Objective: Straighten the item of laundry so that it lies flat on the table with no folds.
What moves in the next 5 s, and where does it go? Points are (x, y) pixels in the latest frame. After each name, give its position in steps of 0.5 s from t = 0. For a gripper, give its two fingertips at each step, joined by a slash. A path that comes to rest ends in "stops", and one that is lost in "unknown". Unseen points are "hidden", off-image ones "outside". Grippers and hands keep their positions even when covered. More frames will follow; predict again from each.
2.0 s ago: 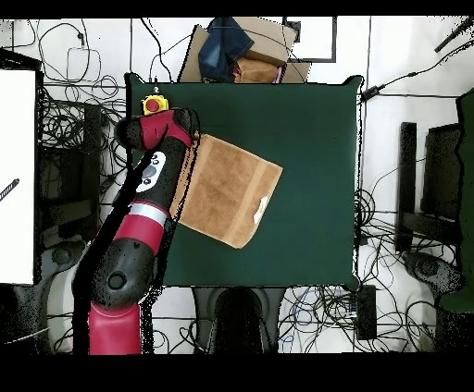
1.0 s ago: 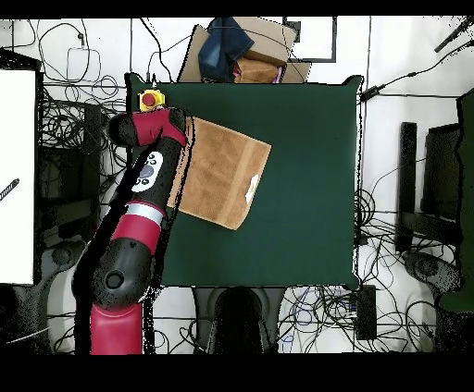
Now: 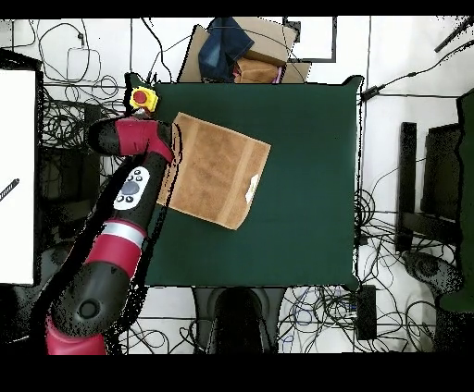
gripper: (159, 116)/(165, 127) (171, 116)/(178, 128) (183, 118)/(192, 129) (189, 130)/(197, 140) (197, 145)/(205, 155) (201, 159)/(209, 168) (207, 161)/(216, 169) (212, 162)/(221, 170) (215, 161)/(225, 168) (218, 161)/(228, 168) (218, 169)/(228, 177)

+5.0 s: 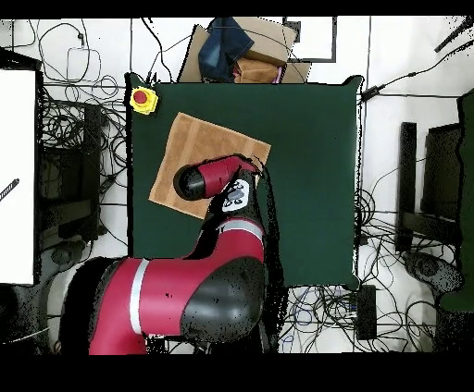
gripper: (218, 169)/(228, 177) (215, 172)/(225, 179) (206, 174)/(215, 182) (205, 182)/(207, 183) (206, 182)/(206, 182) (205, 182)/(205, 182) (200, 179)/(209, 186) (196, 178)/(205, 185) (193, 176)/(202, 184) (191, 182)/(200, 189) (190, 196)/(200, 203)

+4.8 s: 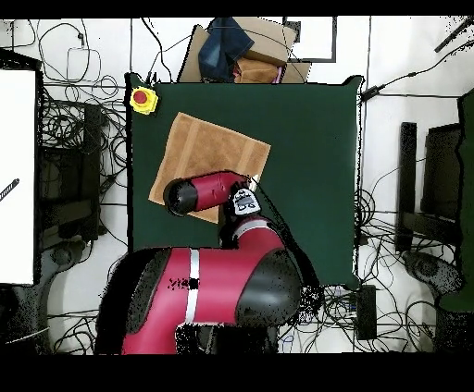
tan towel: (210, 172) (210, 172) (210, 172) (210, 172) (210, 172) (211, 172) (211, 172) (213, 173) (216, 177) (218, 181) (218, 182)
gripper: (190, 192)/(199, 200) (196, 200)/(207, 206) (203, 200)/(214, 205) (206, 199)/(216, 204) (209, 199)/(210, 199) (210, 198)/(210, 198) (210, 199)/(210, 199) (212, 200)/(212, 200) (219, 205)/(219, 205) (223, 211)/(223, 211) (224, 215)/(224, 215)

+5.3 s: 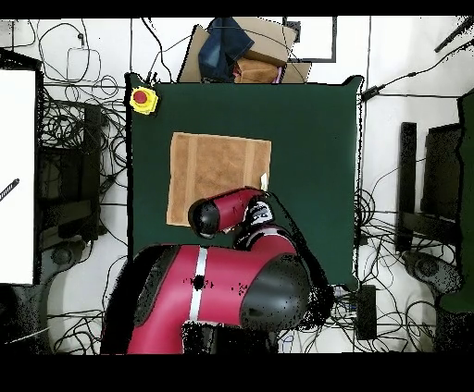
gripper: (225, 221)/(225, 221) (234, 239)/(234, 239) (243, 240)/(243, 240) (239, 231)/(242, 233) (240, 227)/(251, 232) (242, 224)/(252, 229) (245, 216)/(256, 221) (250, 220)/(261, 227) (245, 245)/(255, 252) (244, 247)/(255, 253) (235, 242)/(246, 246)

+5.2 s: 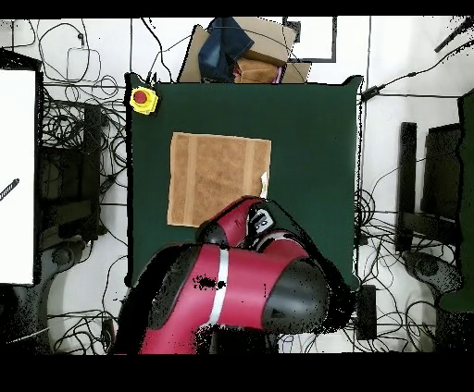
gripper: (236, 238)/(247, 241) (242, 232)/(254, 233) (255, 229)/(265, 225) (256, 219)/(266, 213) (253, 227)/(264, 223) (248, 232)/(259, 228) (230, 232)/(240, 226) (212, 229)/(219, 221) (203, 219)/(209, 210) (207, 216)/(214, 207) (220, 213)/(228, 205)

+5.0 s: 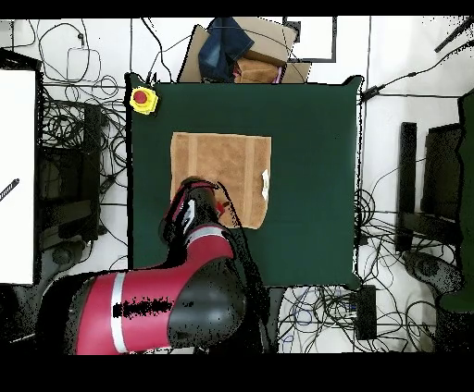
gripper: (220, 213)/(228, 205) (228, 211)/(236, 203) (226, 215)/(233, 207) (224, 219)/(231, 211) (228, 231)/(235, 222) (236, 234)/(242, 225) (229, 219)/(228, 209) (227, 217)/(227, 207) (228, 216)/(228, 207) (228, 216)/(229, 206) (232, 216)/(232, 206)

